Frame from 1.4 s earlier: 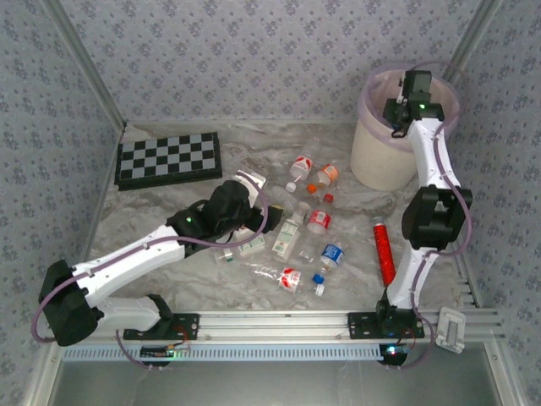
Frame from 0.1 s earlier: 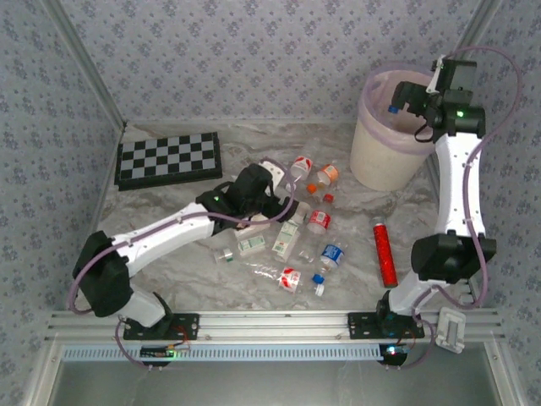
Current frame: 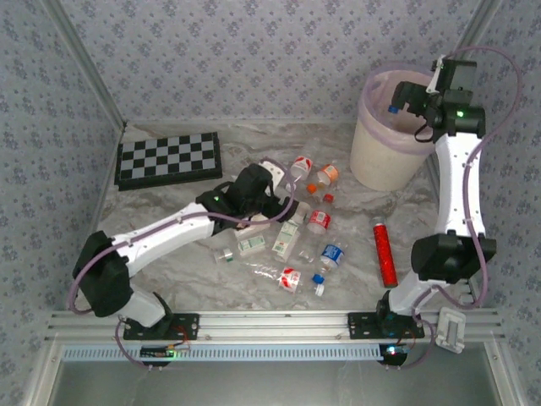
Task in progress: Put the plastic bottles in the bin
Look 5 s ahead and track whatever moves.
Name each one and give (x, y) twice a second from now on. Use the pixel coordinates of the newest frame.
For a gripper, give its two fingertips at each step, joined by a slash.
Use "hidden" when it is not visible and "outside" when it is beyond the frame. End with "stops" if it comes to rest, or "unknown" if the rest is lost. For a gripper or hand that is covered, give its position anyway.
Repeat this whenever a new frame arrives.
clear bottle with red and white label: (303, 164) (301, 164) (300, 163) (299, 162) (276, 158) (271, 186) (274, 194) (329, 146) (392, 89) hidden hidden
robot's left gripper: (266, 183)/(294, 198) (280, 159)/(305, 168) (287, 158)/(312, 164) (291, 166)/(306, 169) (270, 163)/(284, 164) (264, 198)/(277, 202) (264, 207)/(277, 211) (260, 203)/(283, 212) (254, 202)/(281, 211) (247, 206)/(274, 214) (244, 216)/(272, 224)
robot's right gripper: (403, 94)/(438, 104) (368, 137)/(397, 145) (341, 170)/(364, 175) (340, 175)/(364, 180) (334, 171)/(354, 178) (289, 171)/(306, 180) (277, 169)/(292, 176) (286, 165)/(296, 170) (395, 65)/(413, 69) (404, 65)/(422, 67) (379, 98)/(393, 100)

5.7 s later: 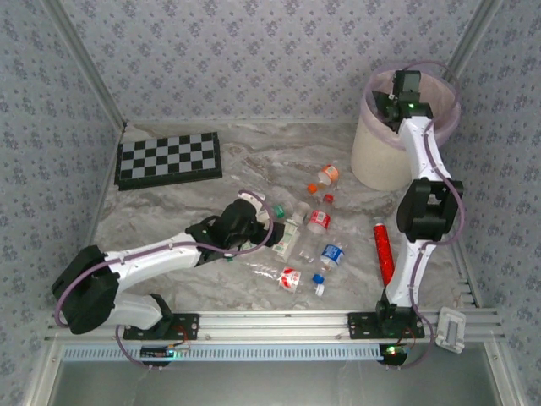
orange-capped bottle: (326, 176) (326, 176) (326, 176) (326, 176) (326, 174) (316, 169) (319, 169) (321, 169) (335, 157) (384, 113) (409, 103)
robot's left gripper: (255, 213)/(282, 222) (256, 212)/(283, 222) (289, 176)/(315, 187) (309, 167)/(333, 176) (315, 177)/(329, 181) (300, 170)/(314, 174) (307, 174)/(319, 179) (311, 172)/(322, 178) (307, 172)/(325, 181) (286, 172)/(312, 185) (255, 199)/(282, 210)
robot's right gripper: (374, 103)/(403, 111) (396, 87)/(431, 95) (379, 124)/(410, 131) (379, 155)/(409, 165) (394, 155)/(427, 167) (355, 153)/(376, 164) (320, 154)/(338, 164) (324, 153)/(342, 164) (333, 149)/(345, 157) (398, 92)/(417, 98) (412, 84)/(435, 87)

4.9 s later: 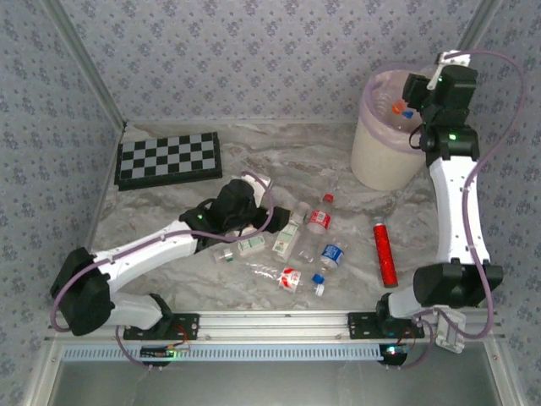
orange-capped bottle: (410, 100) (406, 113) hidden hidden hidden hidden hidden hidden hidden hidden hidden
green-capped bottle with cream label: (256, 221) (256, 221) (256, 221) (256, 221) (256, 221) (256, 221) (256, 221) (256, 210) (256, 192) (288, 196) (296, 197)
robot's left gripper: (261, 196)/(288, 208) (239, 198)/(269, 208) (223, 196)/(254, 205) (217, 200)/(248, 206) (216, 202)/(247, 208) (218, 211)/(248, 217) (232, 203)/(258, 215) (244, 208)/(260, 220) (246, 195)/(259, 204) (281, 197)/(294, 205) (289, 201)/(301, 208)
robot's right gripper: (418, 79)/(441, 83) (403, 96)/(424, 97) (392, 124)/(411, 124) (381, 138)/(404, 141) (382, 137)/(411, 141) (412, 82)/(449, 90) (374, 113)/(406, 121) (363, 154)/(393, 161) (344, 169)/(366, 179) (307, 169)/(322, 174) (307, 169)/(316, 172)

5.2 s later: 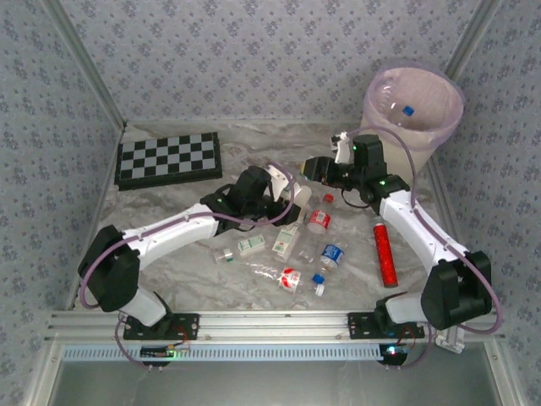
green-capped bottle with cream label: (298, 197) (307, 179) (359, 115) hidden hidden hidden hidden hidden hidden hidden hidden
square bottle with green and white label: (242, 249) (242, 249) (242, 249) (242, 249) (242, 249) (242, 249) (242, 249) (242, 249) (242, 249) (236, 243) (238, 230)
clear bottle with red and white label: (283, 277) (283, 277) (283, 277) (283, 277) (283, 277) (283, 277) (283, 277) (283, 277) (285, 277) (276, 285) (274, 296)
robot's left gripper: (290, 199)/(302, 207) (280, 189)/(304, 204) (262, 200)/(287, 215) (256, 201)/(282, 214) (252, 204)/(278, 217) (242, 210)/(269, 223) (219, 220)/(249, 232) (218, 229)/(247, 240) (223, 237)/(249, 250) (220, 237)/(244, 245) (214, 247)/(238, 250)
robot's right gripper: (303, 168)/(311, 171) (316, 147)/(325, 149) (394, 71)/(409, 74) (413, 59)/(429, 59) (408, 91)/(420, 90) (418, 86)/(430, 87) (410, 100)/(422, 103) (396, 102)/(429, 108) (393, 90)/(431, 96) (367, 101)/(404, 103) (358, 116)/(392, 118)

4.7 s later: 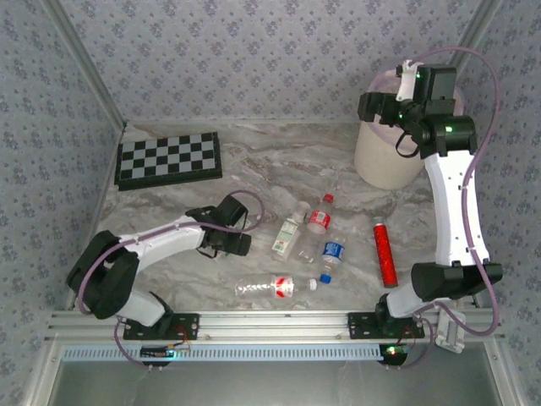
clear bottle with red and white label: hidden hidden (385, 100) (385, 100) (385, 100) (385, 100) (385, 100) (385, 100) (376, 103) (365, 106) (359, 110)
green-capped bottle with cream label: hidden hidden (402, 118) (402, 118) (402, 118) hidden (402, 118) (400, 117) (391, 119) (380, 122) (374, 124)
square bottle with green and white label: (234, 241) (240, 224) (245, 208) (268, 200) (293, 194) (345, 147) (360, 137) (413, 112) (415, 113) (402, 122) (392, 127)
clear bottle with red and white label: (274, 287) (274, 301) (275, 315) (275, 316) (275, 316) (275, 316) (275, 316) (271, 302) (251, 270) (226, 235) (217, 216)
cream bin with purple liner: (407, 124) (407, 124) (407, 124) (407, 124) (407, 124) (407, 124) (407, 124) (406, 124) (398, 127) (388, 131) (382, 134)
robot's left gripper: (220, 236)/(245, 243) (215, 251)/(236, 253) (230, 239)/(241, 240) (273, 209)/(283, 214) (278, 212)/(291, 221) (279, 249)/(297, 276) (278, 300)/(290, 330) (277, 291)/(285, 309) (254, 240)/(268, 252) (219, 217)/(236, 220) (221, 215)/(237, 217)
robot's right gripper: (366, 103)/(402, 105) (357, 115)/(391, 118) (325, 155)/(347, 157) (291, 175)/(307, 179) (293, 176)/(302, 179) (358, 123)/(372, 127) (370, 120)/(385, 125) (420, 92)/(440, 99) (437, 84)/(460, 89) (416, 104)/(434, 108) (393, 118)/(410, 122)

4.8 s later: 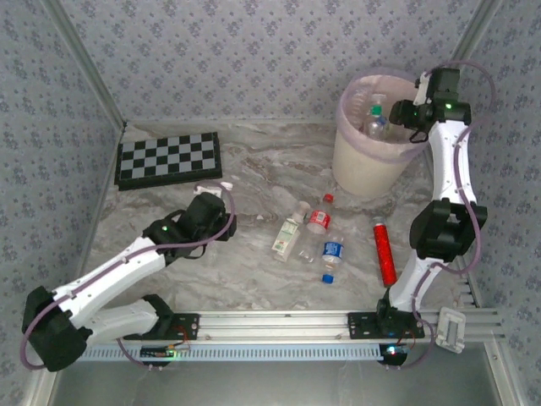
square bottle with green and white label: (396, 127) (387, 128) (379, 129) (374, 129) (374, 129) hidden hidden hidden (381, 127) (379, 129) (374, 134)
clear bottle with red and white label: (213, 216) (222, 216) (231, 217) (240, 213) (258, 196) (275, 179) (286, 178) (319, 152) (391, 88) (411, 73) (394, 102)
robot's left gripper: (215, 215)/(231, 216) (230, 211)/(246, 213) (236, 210)/(252, 212) (242, 206)/(257, 209) (253, 192)/(266, 198) (276, 175)/(288, 182) (287, 175)/(299, 182) (287, 172)/(309, 184) (271, 175)/(295, 188) (265, 193)/(292, 203) (266, 211)/(293, 223)
robot's right gripper: (396, 115)/(413, 120) (390, 119)/(406, 123) (397, 96)/(426, 102) (401, 111)/(410, 114) (378, 104)/(401, 111) (305, 149)/(323, 147) (288, 157)/(298, 156) (304, 145)/(310, 145) (424, 52)/(436, 54) (426, 47)/(438, 50) (398, 71)/(409, 72)

